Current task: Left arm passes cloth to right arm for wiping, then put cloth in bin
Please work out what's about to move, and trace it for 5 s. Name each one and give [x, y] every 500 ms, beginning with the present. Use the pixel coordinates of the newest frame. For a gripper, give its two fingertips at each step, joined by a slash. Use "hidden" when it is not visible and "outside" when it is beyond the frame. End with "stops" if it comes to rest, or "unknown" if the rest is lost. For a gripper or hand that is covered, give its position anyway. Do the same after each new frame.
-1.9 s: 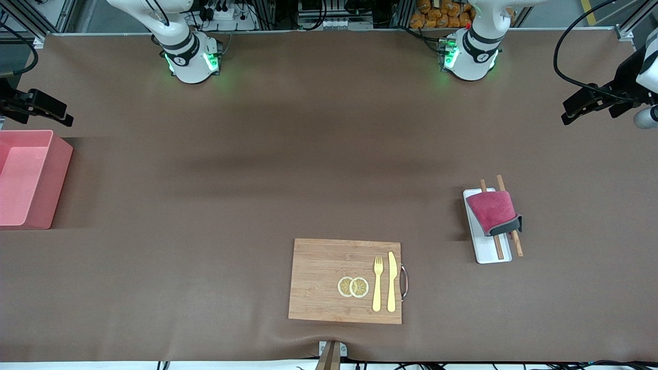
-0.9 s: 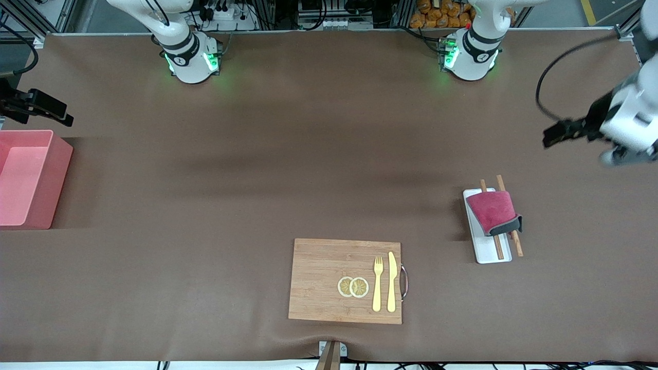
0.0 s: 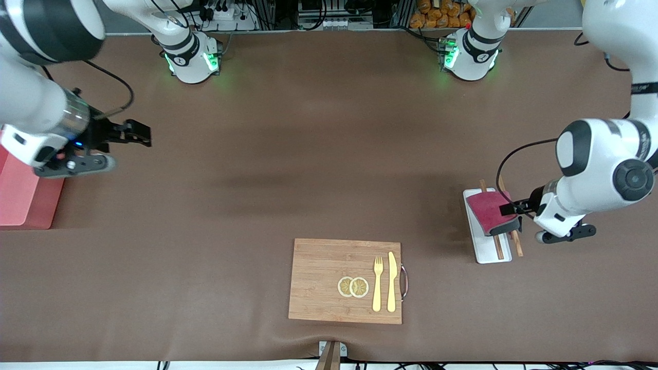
pink cloth: [495, 212] [495, 212] [495, 212] [495, 212] [496, 211] [468, 206] [387, 187] [324, 191] [295, 209] [292, 218] [290, 216]
robot's left gripper: [503, 212]/[533, 207] [502, 217]/[524, 212] [506, 216]/[519, 213] [509, 216]/[514, 215] [510, 217]/[512, 216] [477, 208]/[479, 208] [397, 185]/[398, 185] [332, 191]/[333, 189] [308, 210]/[308, 208] [305, 213]/[305, 212] [303, 212]/[303, 211]
robot's right gripper: [111, 149]/[150, 143] [146, 161]/[183, 152] [174, 168]/[208, 158] [208, 170]/[236, 167] [227, 175]/[247, 179] [234, 179]/[250, 188] [234, 181]/[249, 192] [251, 181]/[267, 193] [261, 178]/[277, 190] [268, 193]/[282, 204] [269, 199]/[282, 210]

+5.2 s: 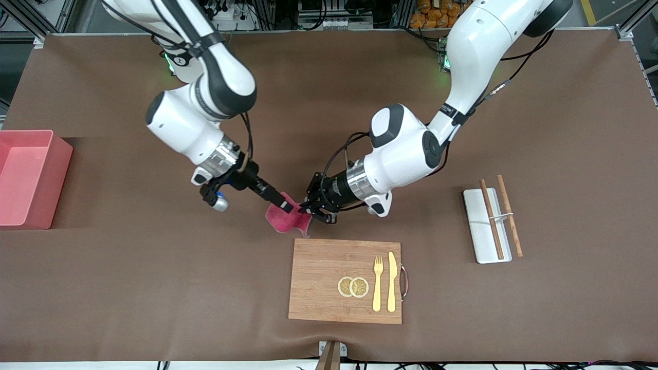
pink cloth: [289, 216] [289, 215] [272, 219] [227, 216] [165, 209] [126, 202] [95, 195] [64, 189] [110, 195] [169, 203] [225, 205]
robot's left gripper: [300, 210]/[300, 208] [296, 206]/[295, 204] [296, 215]/[292, 197] [337, 227]/[334, 191] [437, 238]/[443, 204] [502, 213]/[527, 191] [551, 180]/[587, 166] [569, 158]/[610, 148] [568, 152]/[608, 142] [561, 153]/[601, 144] [551, 145]/[591, 138]
robot's right gripper: [277, 201]/[290, 210] [290, 207]/[292, 209] [275, 213]/[276, 214] [230, 212]/[231, 212] [165, 202]/[167, 202] [102, 188]/[104, 188] [29, 172]/[31, 171] [45, 178]/[47, 177] [76, 189]/[77, 188] [136, 204]/[138, 203] [236, 196]/[237, 195]

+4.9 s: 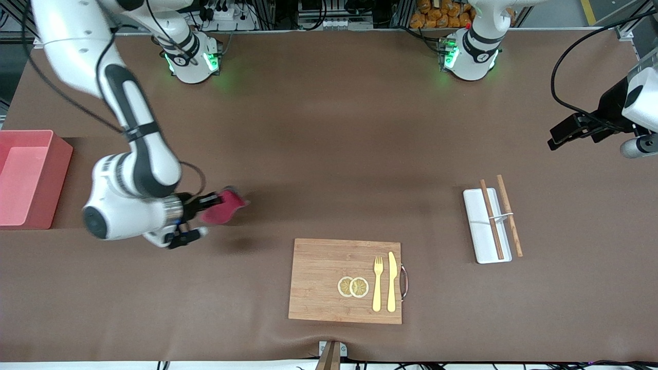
pink cloth: [223, 207] [233, 199] [155, 202] [107, 188] [62, 173] [19, 160] [5, 174] [10, 189] [16, 198] stops
robot's right gripper: [221, 199]/[223, 199] [236, 191]/[238, 191] [150, 197]/[151, 197] [76, 187]/[78, 186] [40, 162]/[42, 161] outside/[1, 149] outside outside [16, 194]/[54, 181] [37, 160]/[78, 152] [46, 133]/[85, 133]

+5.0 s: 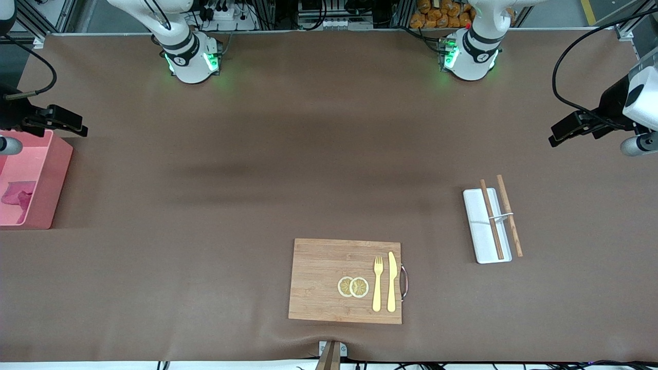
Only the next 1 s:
robot's right gripper: [46, 133]/[85, 133] [28, 126]/[69, 131] [26, 125]/[67, 129]

